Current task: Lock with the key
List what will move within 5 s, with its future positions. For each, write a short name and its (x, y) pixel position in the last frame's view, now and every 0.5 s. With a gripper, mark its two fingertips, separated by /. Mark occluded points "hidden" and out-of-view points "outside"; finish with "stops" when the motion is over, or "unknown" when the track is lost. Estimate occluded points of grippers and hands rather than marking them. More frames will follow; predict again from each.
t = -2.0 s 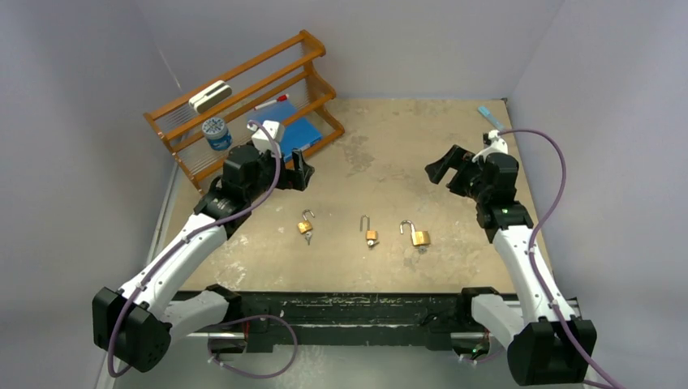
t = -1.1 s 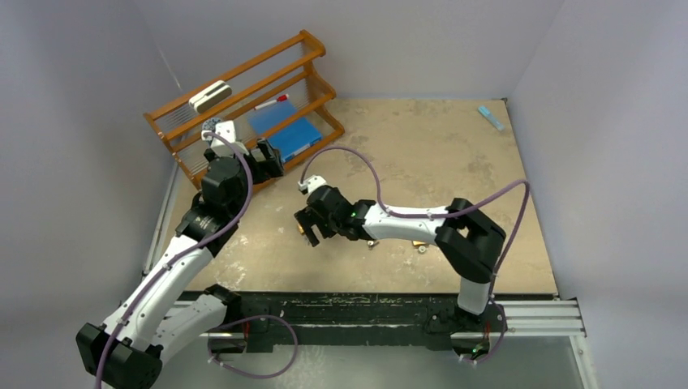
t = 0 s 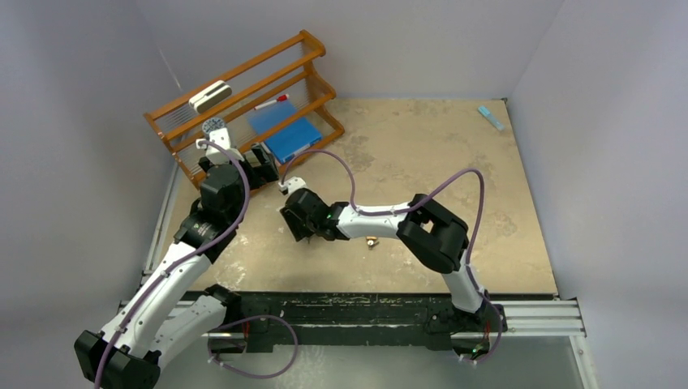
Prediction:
brass padlock with short shackle: hidden hidden hidden (331, 207) (329, 208) (324, 208) (319, 209) (319, 209) (321, 208) (317, 197) (316, 190)
keys of short-shackle padlock: (308, 236) (314, 244) (326, 239) (340, 227) (345, 221) (342, 220) (337, 219) (335, 220) (335, 221) (332, 207) hidden
robot's left gripper: (237, 162)/(271, 154) (224, 161)/(258, 150) (254, 155)/(287, 161) (305, 182)/(314, 211) (312, 193)/(312, 226) (313, 194)/(313, 225) (314, 207)/(314, 209) (317, 203)/(317, 205) (318, 198)/(317, 199) (311, 192)/(311, 194) (311, 181)/(310, 183)
robot's right gripper: (295, 230)/(309, 220) (296, 227)/(305, 221) (320, 206)/(325, 198) (336, 213)/(335, 204) (334, 213)/(332, 204) (323, 215)/(321, 206) (322, 214)/(320, 203) (335, 203)/(342, 167) (331, 210)/(331, 174) (323, 200)/(323, 171) (318, 193)/(317, 172)

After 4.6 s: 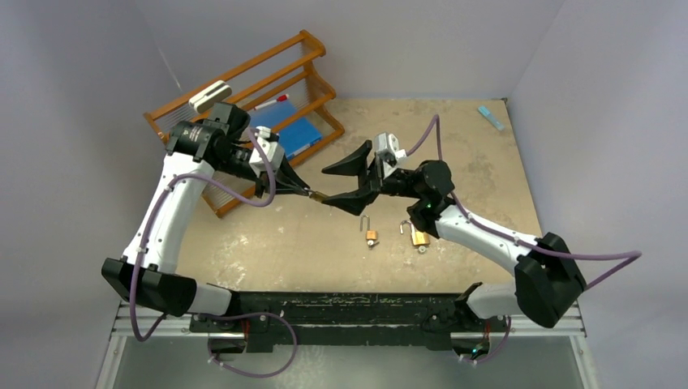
brass padlock with short shackle: (316, 196) (316, 190) (315, 184) (314, 181) (312, 180) (313, 179) (314, 179) (311, 178) stops
keys of short-shackle padlock: (331, 205) hidden hidden hidden hidden hidden hidden hidden (324, 190) stops
robot's left gripper: (311, 189)/(310, 191) (311, 180)/(310, 182) (309, 177)/(309, 179) (308, 176)/(308, 178) (308, 175)/(307, 177) stops
robot's right gripper: (322, 198)/(322, 170) (317, 193)/(316, 172) (316, 190)/(315, 175) (312, 185)/(312, 184) (311, 183)/(311, 181) (307, 183)/(307, 181) (314, 181)/(314, 178) (309, 181)/(309, 178) (305, 182)/(305, 179) (303, 180)/(303, 177) (300, 177)/(300, 174)

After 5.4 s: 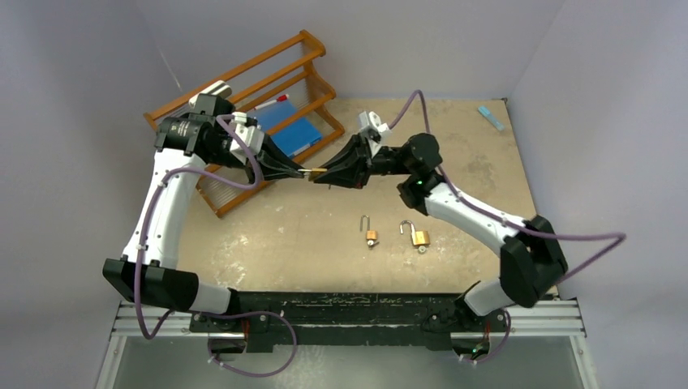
brass padlock with short shackle: (313, 173) (344, 152) (371, 135) (364, 139) (358, 142) (353, 142) (351, 142) (349, 144) (347, 146) stops
keys of short-shackle padlock: (330, 184) hidden hidden hidden (379, 153) (375, 152) (373, 152) (371, 153) (370, 155) hidden hidden
robot's left gripper: (305, 171)/(304, 173) (292, 121)/(292, 128) (283, 44)/(296, 46) (317, 124)/(331, 142) (318, 136)/(329, 159) (327, 143)/(331, 159) (332, 142)/(336, 162) (331, 140)/(338, 160) (332, 141)/(337, 158) (337, 150)/(337, 152) (335, 146)/(335, 148)
robot's right gripper: (315, 174)/(314, 171) (357, 149)/(358, 147) (375, 139)/(377, 136) (368, 143)/(368, 141) (362, 141)/(362, 139) (353, 144)/(353, 141) (354, 144)/(354, 142) (353, 146)/(353, 144) (351, 148)/(350, 146) (349, 150)/(349, 148) (345, 146)/(345, 143)

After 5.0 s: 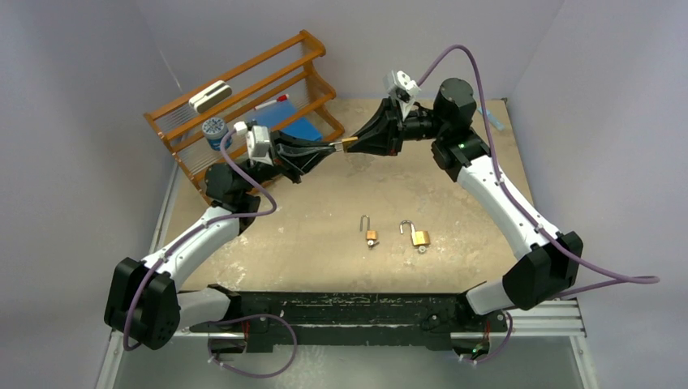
brass padlock with short shackle: (343, 144) (340, 141) (333, 133) (339, 142) (348, 148) (346, 148) (347, 152) (335, 141) (319, 143) (316, 167) (317, 176)
keys of short-shackle padlock: hidden hidden hidden hidden (364, 156) (362, 155) (362, 161) (373, 161) (376, 154) (352, 158) (334, 175)
robot's left gripper: (335, 146)/(335, 148) (334, 143)/(335, 145) (331, 134)/(331, 136) (333, 136)/(334, 138) (341, 142)/(342, 144) (341, 142)/(341, 143) (341, 144)/(342, 146) (329, 136)/(330, 137) (315, 139)/(317, 139) (314, 162)/(315, 162) (314, 171)/(316, 171)
robot's right gripper: (345, 146)/(345, 144) (342, 144)/(342, 141) (331, 139)/(331, 136) (335, 146)/(334, 143) (341, 162)/(339, 144) (353, 168)/(352, 148) (357, 156)/(357, 155) (373, 160)/(374, 158) (377, 146)/(378, 145) (350, 151)/(352, 151) (331, 168)/(333, 168)

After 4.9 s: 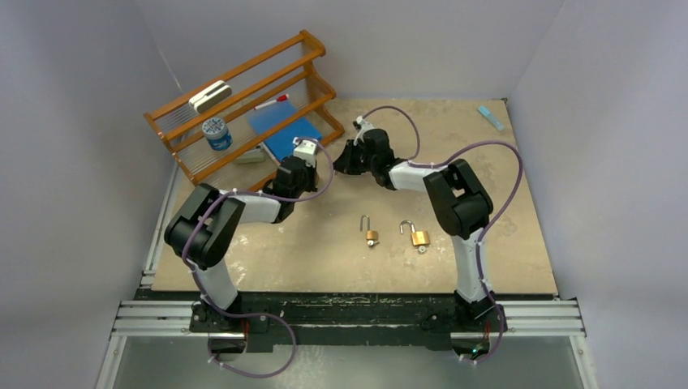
brass padlock with long shackle: (370, 231) (370, 231) (370, 231) hidden hidden hidden hidden hidden (344, 214) (342, 211) (340, 207)
keys of long-shackle padlock: (372, 244) (372, 244) (372, 244) (371, 245) (369, 245) (368, 247) (370, 249) (369, 248) (352, 234) (354, 229) (356, 224)
robot's left gripper: (314, 172)/(315, 172) (314, 170)/(318, 171) (310, 160)/(320, 163) (306, 157)/(318, 159) (302, 159)/(315, 162) (302, 158)/(314, 160) (302, 158)/(314, 160) (302, 158)/(314, 161) (305, 157)/(317, 160) (333, 161)/(337, 169) (341, 174)/(341, 183)
robot's right gripper: (333, 166)/(335, 166) (329, 177)/(336, 177) (349, 185)/(359, 183) (356, 211)/(368, 208) (364, 234)/(376, 234) (366, 238)/(384, 241) (366, 239)/(379, 242) (368, 240)/(376, 242) (350, 223)/(357, 221) (346, 203)/(349, 197) (347, 211)/(349, 205)

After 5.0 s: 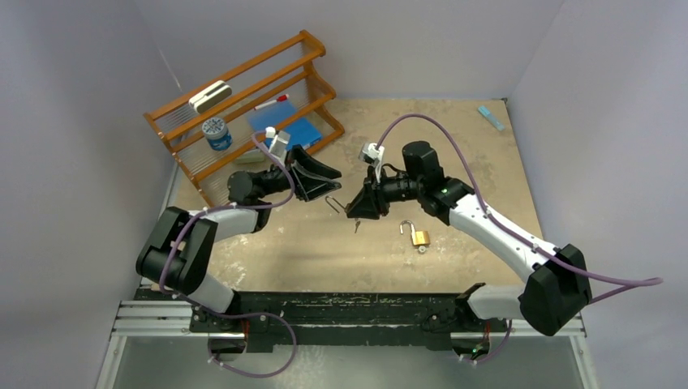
brass padlock with long shackle: (341, 207) (345, 202) (348, 199) (346, 196) (341, 168) (335, 160) (334, 159) (334, 161) (333, 161) (333, 166) (340, 167)
keys of long-shackle padlock: (357, 224) (360, 215) (362, 211) (361, 207) (357, 178) (346, 167) (348, 162) (350, 164) (349, 172) (350, 177) (359, 176)
robot's left gripper: (341, 173)/(340, 183) (342, 177)/(341, 187) (344, 188)/(344, 189) (346, 185)/(346, 187) (332, 154)/(332, 156) (324, 147)/(325, 148) (324, 147)/(324, 149) (324, 149)/(324, 150) (324, 149)/(324, 150) (320, 145)/(327, 159) (327, 153)/(332, 167)
robot's right gripper: (348, 212)/(350, 206) (353, 204)/(356, 198) (353, 203)/(355, 197) (350, 204)/(359, 181) (356, 195)/(367, 163) (353, 191)/(358, 161) (349, 181)/(355, 151) (341, 171)/(338, 152) (336, 163)/(335, 156) (337, 167)/(336, 166) (351, 166)/(351, 164)

